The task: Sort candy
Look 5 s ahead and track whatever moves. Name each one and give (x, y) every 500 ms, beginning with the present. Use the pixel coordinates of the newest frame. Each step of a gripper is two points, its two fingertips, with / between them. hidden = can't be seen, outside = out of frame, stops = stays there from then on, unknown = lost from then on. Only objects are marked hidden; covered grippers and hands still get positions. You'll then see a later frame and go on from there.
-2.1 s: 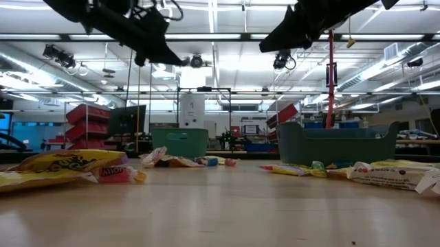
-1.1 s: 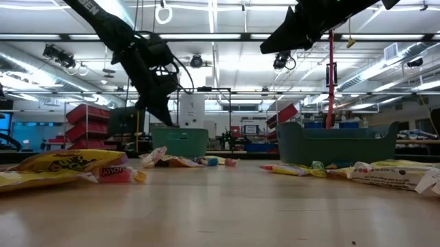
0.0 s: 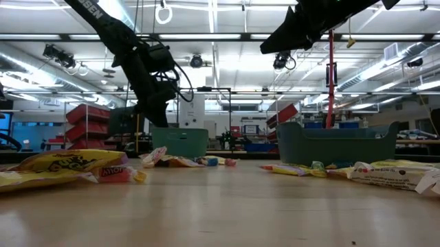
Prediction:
robot's left gripper: (164, 131)/(165, 131) (169, 120)/(171, 119) (181, 69)/(181, 67) (162, 77)/(161, 73) (137, 104)/(136, 101) (144, 69)/(142, 65) (131, 51)/(129, 47) (134, 58)/(133, 54) (127, 71)/(126, 68) stops
robot's right gripper: (261, 50)/(262, 52) (260, 49)/(261, 51) (255, 40)/(257, 42) (249, 18)/(250, 22) (246, 6)/(247, 10) (208, 8)/(209, 11) (190, 27)/(191, 29) (165, 73)/(166, 76) (129, 120)/(133, 121) (128, 136)/(136, 135) (143, 157)/(151, 154)

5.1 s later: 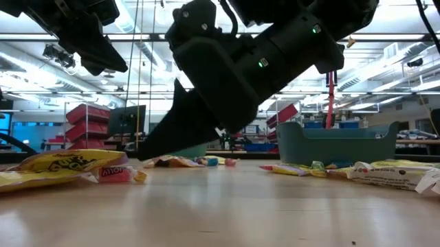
red Jolly Rancher candy: (115, 174) (115, 174) (115, 174) (115, 174) (126, 155) (137, 135) (148, 115) (181, 91) (199, 91) (199, 97) (194, 122)
robot's left gripper: (126, 70)/(123, 66) (127, 69)/(125, 65) (127, 69)/(125, 65) (127, 70)/(124, 66) (126, 70)/(124, 66) (126, 70)/(124, 66) (125, 71)/(123, 67) (132, 69)/(130, 66) (143, 61)/(143, 58) (150, 57)/(151, 55) (148, 57)/(150, 58)
robot's right gripper: (142, 155)/(150, 153) (142, 155)/(149, 152) (135, 144)/(146, 146) (138, 171)/(148, 167) (142, 179)/(150, 175) (144, 178)/(144, 178) (177, 106)/(177, 106) (199, 69)/(199, 69) (206, 91)/(206, 91) (207, 97)/(207, 97) (202, 121)/(202, 121)

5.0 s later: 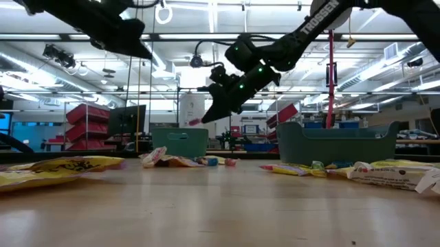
blue wrapped candy: (211, 162) (211, 162) (211, 162) (211, 162) (211, 162) (211, 162) (210, 161) (210, 160) (207, 144) (196, 110) (178, 83)
robot's left gripper: (148, 57)/(150, 58) (150, 67)/(152, 68) (157, 76)/(157, 75) (158, 89)/(158, 90) (160, 104)/(160, 105) (157, 100)/(157, 101) (159, 95)/(159, 95) (160, 95)/(159, 95) (158, 97)/(158, 97) (163, 86)/(162, 85) (174, 81)/(173, 80)
robot's right gripper: (202, 121)/(202, 121) (195, 125)/(196, 125) (209, 107)/(211, 108) (211, 124)/(210, 123) (208, 123)/(208, 123) (211, 144)/(210, 143) (215, 169)/(214, 166) (215, 168)/(215, 166) (219, 156)/(219, 156) (195, 106)/(195, 106) (183, 92)/(183, 92)

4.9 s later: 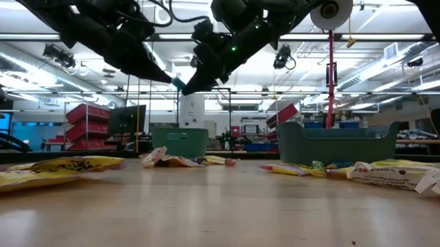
blue wrapped candy: (178, 83) (180, 84) (182, 85) (182, 84) (182, 83) (182, 84) (181, 85) (177, 89) (172, 109) (173, 126) hidden
robot's left gripper: (171, 81)/(170, 80) (172, 88)/(172, 87) (171, 86)/(170, 86) (174, 80)/(174, 80) (175, 78)/(175, 78) (175, 78)/(175, 78) (176, 77)/(176, 77) (173, 80)/(173, 80) (168, 101)/(168, 101) (170, 121)/(170, 121) (162, 129)/(163, 129)
robot's right gripper: (183, 92)/(183, 92) (186, 95)/(186, 95) (187, 95)/(187, 95) (186, 93)/(186, 93) (186, 92)/(186, 92) (186, 92)/(186, 92) (186, 93)/(187, 93) (202, 108)/(204, 107) (216, 106)/(219, 106) stops

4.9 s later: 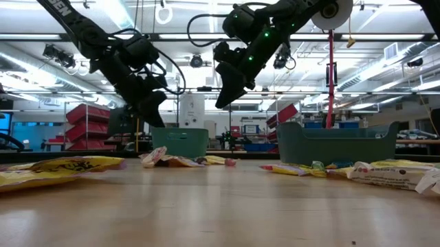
pinkish-red wrapped candy: (230, 163) (230, 163) (230, 163) (230, 163) (230, 163) (230, 163) (228, 162) (224, 162) (218, 151) (211, 134) (203, 118)
robot's left gripper: (162, 129)/(163, 129) (162, 129)/(164, 129) (178, 117)/(179, 117) (185, 109)/(186, 108) (186, 107)/(188, 106) (184, 110)/(185, 109) (183, 111)/(184, 110) (183, 111)/(184, 110) (188, 100)/(186, 98) (182, 103)/(180, 101) (187, 103)/(185, 99)
robot's right gripper: (217, 107)/(219, 107) (216, 107)/(218, 107) (223, 127)/(224, 128) (222, 130)/(223, 130) (223, 134)/(225, 133) (229, 159)/(232, 156) (229, 168)/(232, 166) (230, 171)/(231, 169) (230, 166)/(230, 166) (223, 144)/(223, 144) (201, 113)/(201, 113)

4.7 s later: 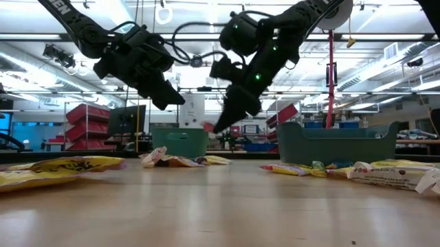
pinkish-red wrapped candy: (208, 127) (199, 112) (189, 97) (188, 96) (190, 98) (193, 100) (195, 106) (187, 112) (179, 119) (173, 130) (173, 136)
robot's left gripper: (183, 102)/(181, 99) (187, 104)/(184, 99) (187, 102)/(183, 97) (189, 99)/(186, 94) (188, 98)/(187, 96) (189, 96)/(189, 96) (185, 103)/(185, 103) (171, 107)/(171, 107) (169, 107)/(169, 107) (169, 129)/(169, 129) (166, 131)/(167, 131)
robot's right gripper: (215, 130)/(215, 130) (198, 109)/(198, 109) (194, 103)/(194, 103) (195, 103)/(195, 103) (195, 105)/(196, 104) (199, 108)/(201, 106) (225, 110)/(226, 108) (246, 92)/(247, 91) stops

